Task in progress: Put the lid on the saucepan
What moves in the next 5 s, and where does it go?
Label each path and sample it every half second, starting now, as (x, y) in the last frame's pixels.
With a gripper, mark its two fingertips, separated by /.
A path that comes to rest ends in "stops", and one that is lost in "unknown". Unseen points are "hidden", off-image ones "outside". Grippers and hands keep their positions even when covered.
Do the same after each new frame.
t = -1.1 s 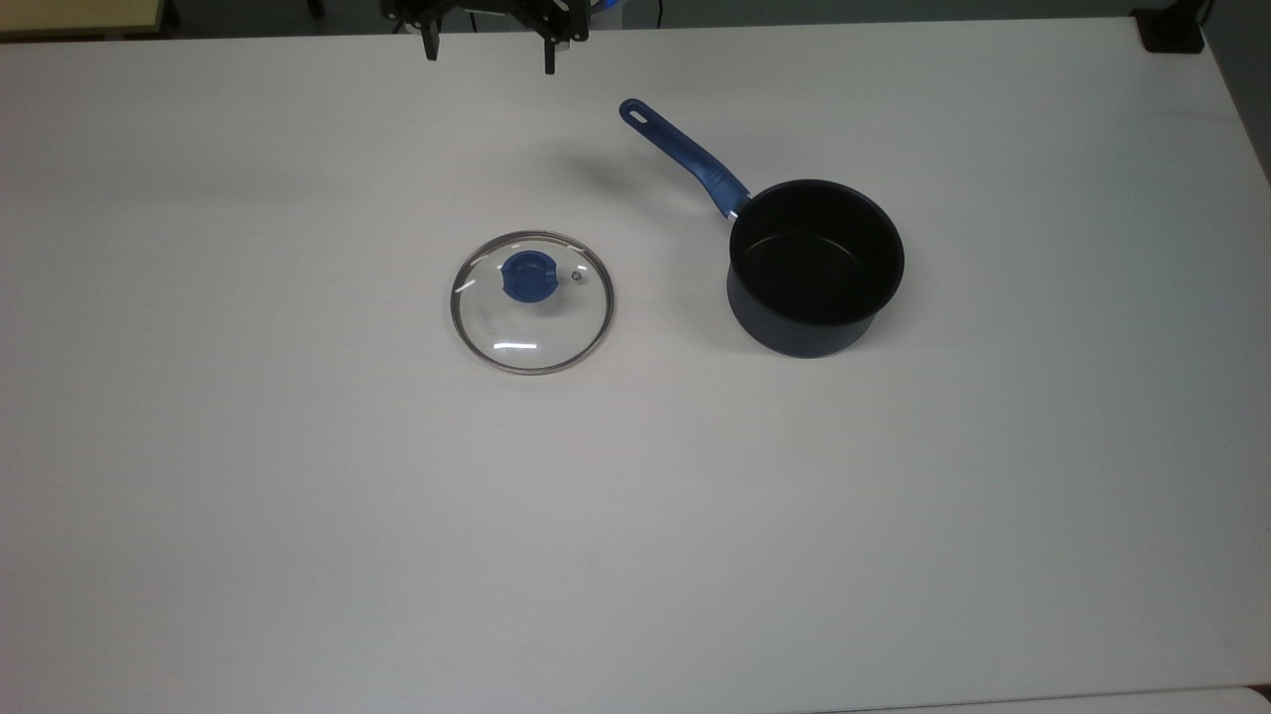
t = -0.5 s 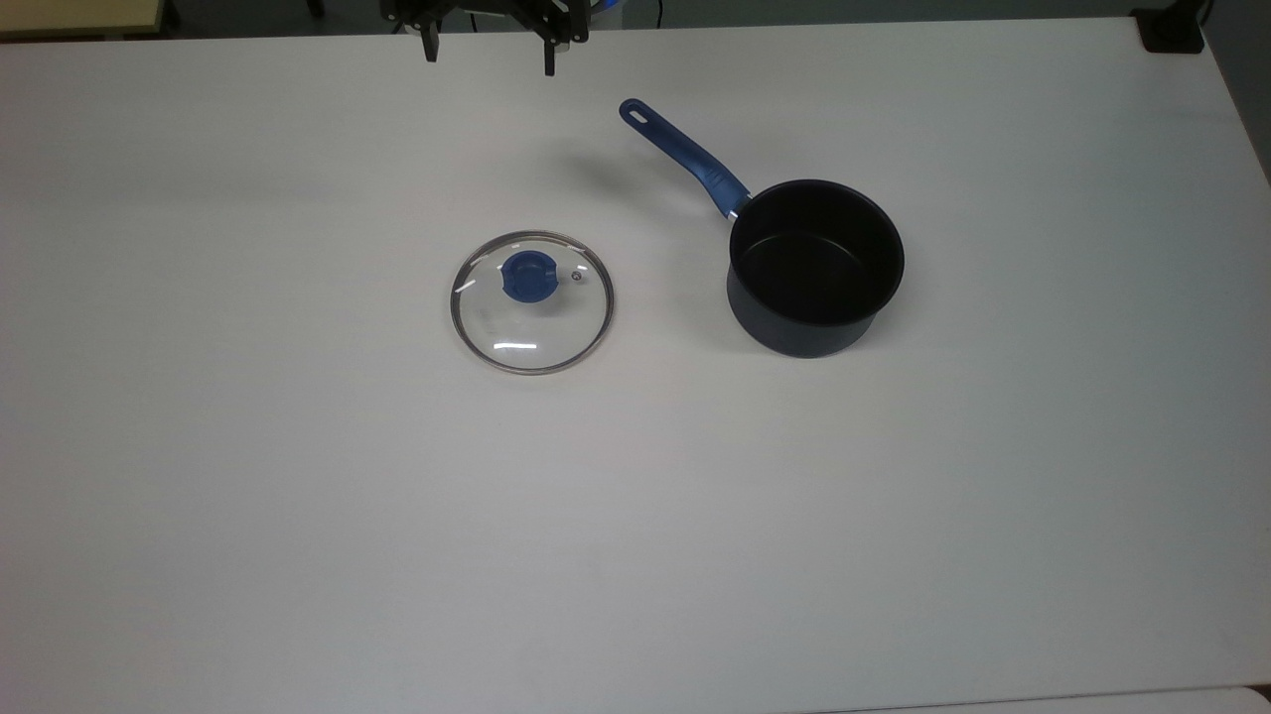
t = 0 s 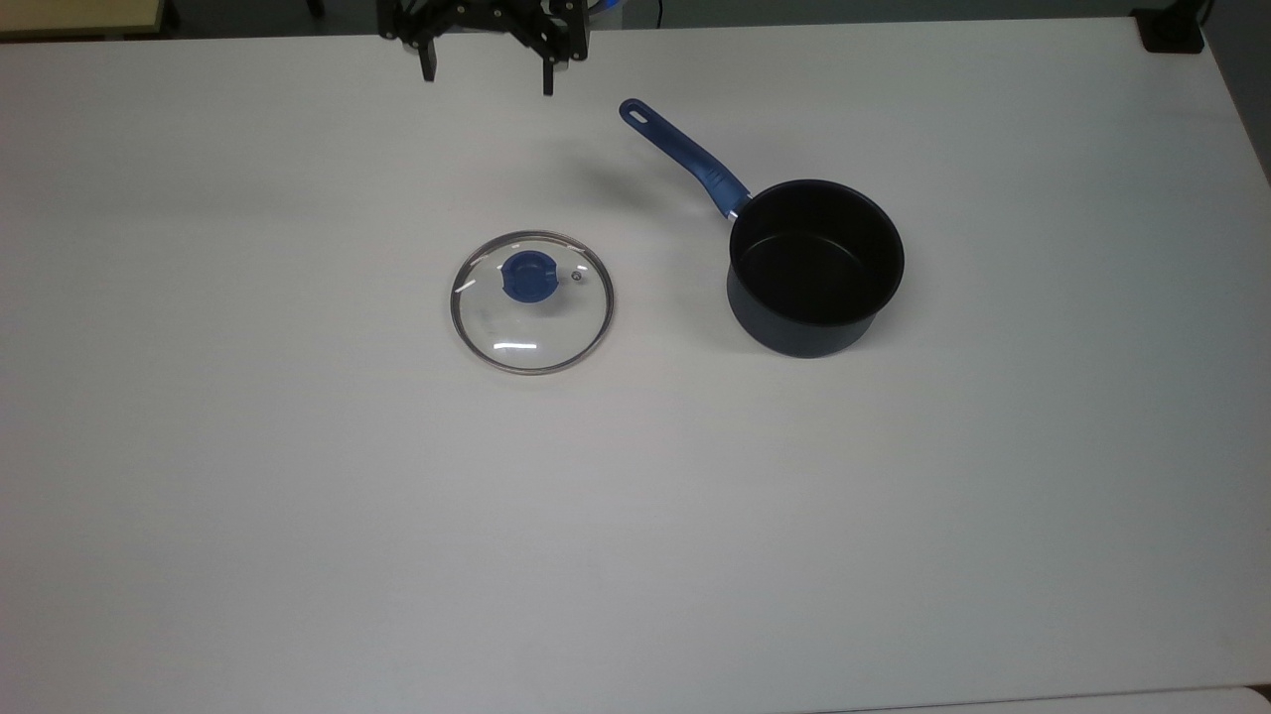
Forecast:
glass lid with blue knob: (532, 301) (532, 301) (532, 301) (532, 303) (532, 304) (532, 305) (594, 296) (693, 279) (797, 246) (816, 240) (814, 252)
gripper: (439, 77)/(542, 88) (484, 124)/(586, 127) (462, 209)/(553, 203) (475, 264)/(559, 256) (488, 292)/(567, 284) (509, 299)/(566, 292) (520, 298)/(574, 297) (669, 260)/(726, 257) (779, 230)/(835, 225) (795, 228)/(851, 222) (769, 226)/(859, 218)

